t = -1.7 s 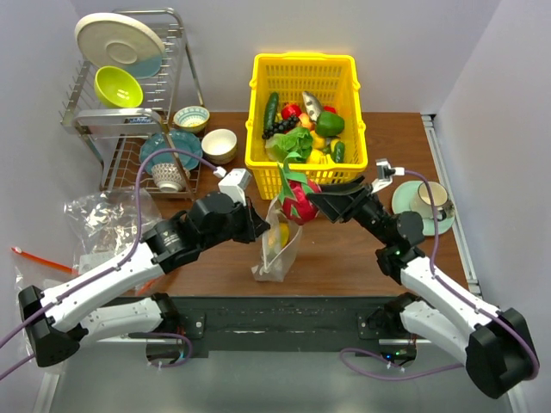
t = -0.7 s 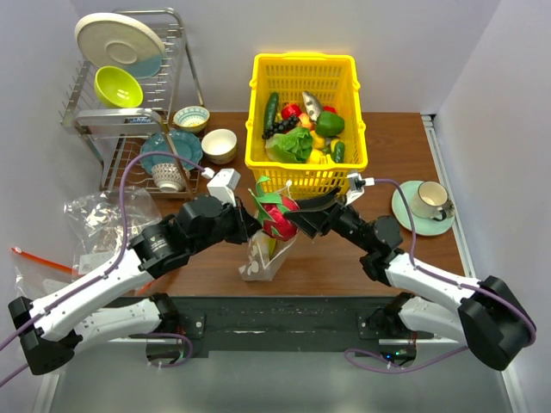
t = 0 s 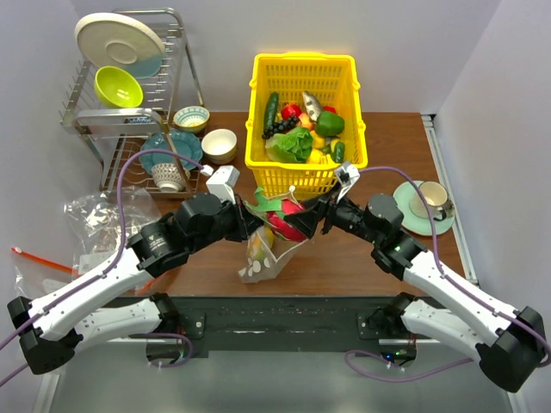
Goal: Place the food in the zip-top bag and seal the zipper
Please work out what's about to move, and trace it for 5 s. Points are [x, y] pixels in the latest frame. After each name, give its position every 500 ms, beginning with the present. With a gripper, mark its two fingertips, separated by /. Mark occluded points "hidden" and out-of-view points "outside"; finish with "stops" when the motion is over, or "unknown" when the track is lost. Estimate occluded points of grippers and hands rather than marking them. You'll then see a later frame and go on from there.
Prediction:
clear dotted zip-top bag: [271, 243] [275, 243] [278, 244] [285, 241] [295, 235] [258, 230] [257, 231] stops
red dragon fruit: [283, 218] [284, 231] [285, 244] [293, 251] [304, 260] [244, 250] stops
yellow-orange mango: [262, 244] [267, 237] [273, 231] [294, 233] [326, 237] [258, 216] stops
green lettuce: [289, 145] [289, 145] [289, 145] [289, 145] [289, 145] [289, 145] [289, 145] [289, 145] [288, 147] [295, 130] [299, 113]
robot's left gripper: [261, 221]/[261, 221] [261, 220]/[261, 220] [261, 220]/[261, 220] [261, 220]/[261, 220] [258, 223]/[258, 223] [246, 216]/[246, 216] [249, 220]/[249, 220] [249, 220]/[249, 220] [246, 219]/[246, 219] [240, 217]/[240, 217] [237, 218]/[237, 218]
robot's right gripper: [285, 217]/[299, 204] [296, 207]/[313, 195] [310, 246]/[323, 238] [311, 257]/[311, 256] [305, 213]/[305, 212] [286, 227]/[296, 222] [293, 145]/[322, 139] [295, 133]/[324, 134] [286, 145]/[307, 147] [295, 129]/[296, 129] [319, 104]/[319, 104]

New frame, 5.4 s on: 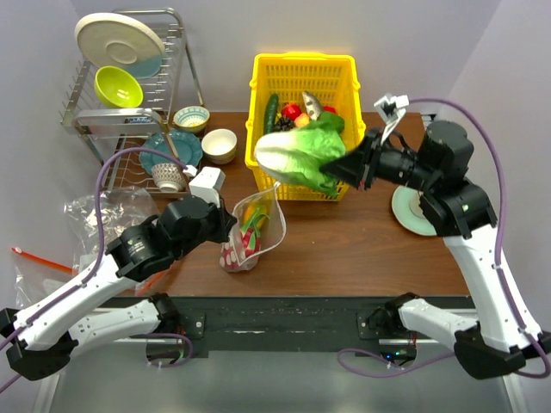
clear dotted zip-top bag: [252, 230] [251, 231] [252, 231] [251, 233] [248, 238] [254, 247] [254, 246] [255, 246] [256, 245] [256, 243] [258, 240]
red dragon fruit: [239, 250] [239, 251] [241, 252] [241, 253] [235, 255] [238, 260] [236, 261] [236, 262] [235, 260] [236, 260] [242, 261]
yellow-orange mango: [254, 216] [254, 216] [255, 216] [256, 218] [255, 221] [256, 231] [257, 230] [257, 229] [259, 228] stops
green lettuce: [300, 157] [291, 215] [284, 219] [266, 222] [260, 230] [269, 245] [271, 244] [273, 243] [273, 242] [271, 238] [269, 232]
robot's left gripper: [235, 218]/[235, 218] [238, 218]/[238, 218] [242, 217]/[242, 217] [248, 218]/[248, 218] [252, 219]/[252, 219] [242, 222]/[242, 222] [243, 222]/[243, 222] [245, 220]/[245, 220] stops
robot's right gripper: [322, 165]/[322, 165] [311, 220]/[311, 220] [300, 221]/[301, 221] [271, 223]/[272, 223] [257, 229]/[258, 229] [248, 215]/[256, 210] [285, 231]/[302, 220] [305, 261]/[321, 256] [295, 257]/[310, 255] [290, 255]/[303, 254] [285, 242]/[287, 241]

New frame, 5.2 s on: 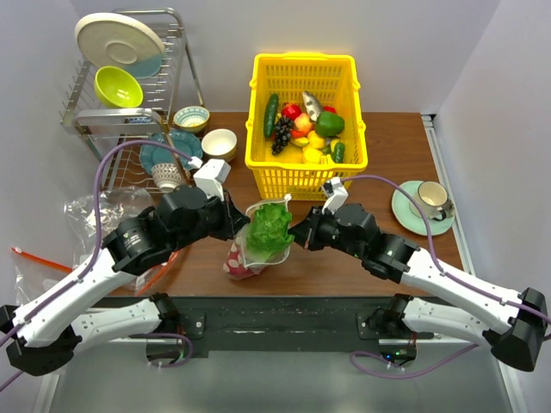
clear dotted zip-top bag: [259, 239] [263, 229] [272, 235] [276, 230] [277, 227] [261, 223] [255, 227] [252, 232] [249, 236] [251, 242] [251, 243]
red dragon fruit: [244, 261] [257, 257] [269, 261] [279, 258] [284, 256] [257, 251] [258, 256] [248, 260] [233, 260] [231, 262] [228, 262]
yellow-orange mango: [263, 225] [271, 217] [281, 216] [288, 211] [290, 209] [273, 209] [278, 220] [267, 225] [248, 223] stops
green lettuce: [269, 231] [266, 224] [270, 227] [274, 224] [273, 220] [254, 214] [246, 217] [249, 222] [255, 227] [261, 234] [260, 236]
robot's left gripper: [249, 218]/[249, 218] [247, 218]/[247, 218] [248, 222]/[248, 222] [251, 221]/[251, 221] [248, 222]/[248, 222] [223, 209]/[223, 209] [216, 213]/[216, 213] [222, 210]/[222, 210] [228, 219]/[228, 219] stops
robot's right gripper: [286, 233]/[286, 233] [283, 217]/[283, 217] [297, 221]/[297, 221] [297, 218]/[297, 218] [303, 207]/[303, 207] [304, 201]/[304, 201] [260, 214]/[261, 214] [272, 210]/[272, 210] [277, 218]/[278, 217] [273, 219]/[284, 215] [278, 215]/[292, 209]

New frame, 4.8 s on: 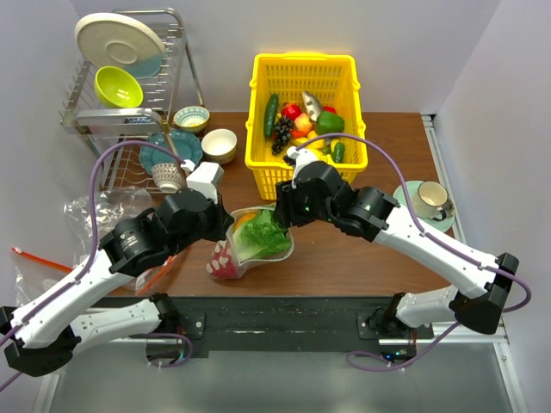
clear dotted zip-top bag: [251, 243] [251, 243] [251, 243] [245, 247] [238, 253] [234, 253] [236, 250] [242, 257] [248, 264] [253, 260] [261, 243]
red dragon fruit: [228, 262] [228, 262] [228, 262] [230, 269] [233, 280] [232, 282] [226, 276] [235, 289] [243, 300] [241, 293] [247, 266]
yellow-orange mango: [246, 225] [246, 225] [246, 225] [234, 235] [218, 251] [210, 255] [213, 249] [219, 258] [224, 265] [234, 257] [253, 231]
green lettuce: [260, 236] [261, 236] [261, 236] [257, 237] [251, 238] [248, 237] [247, 237] [249, 248] [251, 259] [252, 252] [261, 237]
robot's left gripper: [232, 218]/[232, 218] [232, 218]/[232, 218] [232, 218]/[232, 218] [231, 221]/[231, 221] [236, 223]/[236, 223] [243, 221]/[243, 221] [244, 221]/[244, 221] [246, 220]/[246, 220] [251, 225]/[251, 225] [251, 232]/[251, 232] [247, 221]/[247, 221]
robot's right gripper: [274, 215]/[288, 210] [289, 219]/[293, 217] [277, 240]/[278, 240] [258, 224]/[258, 224] [245, 229]/[260, 223] [241, 240]/[266, 235] [250, 239]/[253, 239] [250, 249]/[252, 249] [252, 263]/[254, 262] [243, 266]/[255, 261] [262, 257]/[284, 244]

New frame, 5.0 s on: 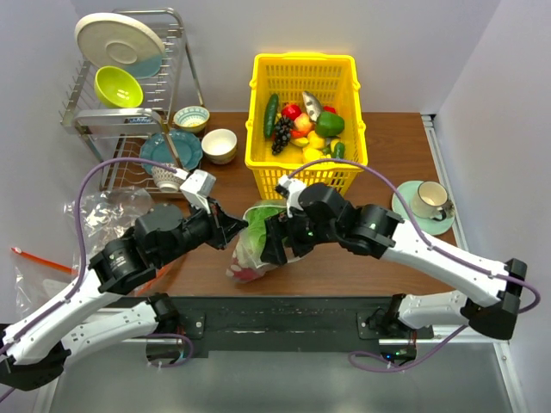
clear dotted zip-top bag: [261, 243] [261, 246] [261, 240] [254, 254] [258, 252] [266, 244] [274, 234] [263, 241] [267, 246] [276, 247] [273, 246]
red dragon fruit: [247, 266] [248, 276] [244, 266] [234, 284] [237, 273] [256, 264] [285, 255] [261, 267] [254, 269] [267, 275] [274, 279]
yellow-orange mango: [253, 231] [249, 238] [253, 228] [249, 238] [259, 232] [273, 227] [288, 224] [274, 233] [282, 246] [295, 254] [289, 251]
green lettuce: [261, 237] [261, 237] [262, 232] [254, 244] [262, 245] [268, 238] [271, 228] [266, 232] [272, 234] [280, 235] [273, 235]
robot's left gripper: [247, 221]/[247, 221] [249, 222]/[249, 222] [247, 217]/[247, 217] [237, 229]/[237, 229] [244, 229]/[244, 229] [249, 224]/[249, 224] [244, 222]/[244, 222] [259, 226]/[259, 226] [287, 231]/[287, 231] [279, 224]/[279, 224] [258, 225]/[258, 225]
robot's right gripper: [262, 257]/[284, 244] [296, 246]/[312, 236] [302, 249]/[318, 242] [306, 248]/[325, 242] [292, 239]/[311, 232] [297, 240]/[307, 237] [287, 209]/[287, 209] [278, 231]/[279, 231] [284, 232]/[284, 232] [299, 229]/[299, 229] [292, 222]/[292, 222]

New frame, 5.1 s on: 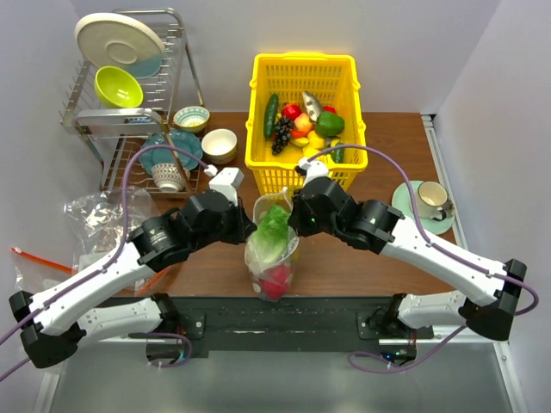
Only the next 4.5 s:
bunch of yellow bananas: [317, 156] [317, 156] [317, 156] [317, 156] [314, 142] [311, 126] [306, 125] [298, 167] [296, 156] [287, 129]
green bell pepper: [330, 124] hidden hidden hidden hidden hidden [322, 141] stops
robot's left gripper: [255, 226]/[255, 226] [245, 232]/[245, 232] [246, 231]/[246, 231] [245, 228]/[245, 228] [247, 228]/[247, 228] [251, 230]/[251, 230] [252, 229]/[252, 229] [252, 228]/[252, 228] [250, 228]/[250, 228] [246, 228]/[246, 228]
robot's right gripper: [290, 220]/[291, 220] [283, 169]/[300, 165] [300, 137]/[319, 137] [317, 155]/[336, 152] [329, 161]/[336, 159] [333, 127]/[334, 126] [326, 101]/[328, 100] [314, 149]/[315, 148] [320, 126]/[321, 126] [306, 110]/[308, 110]

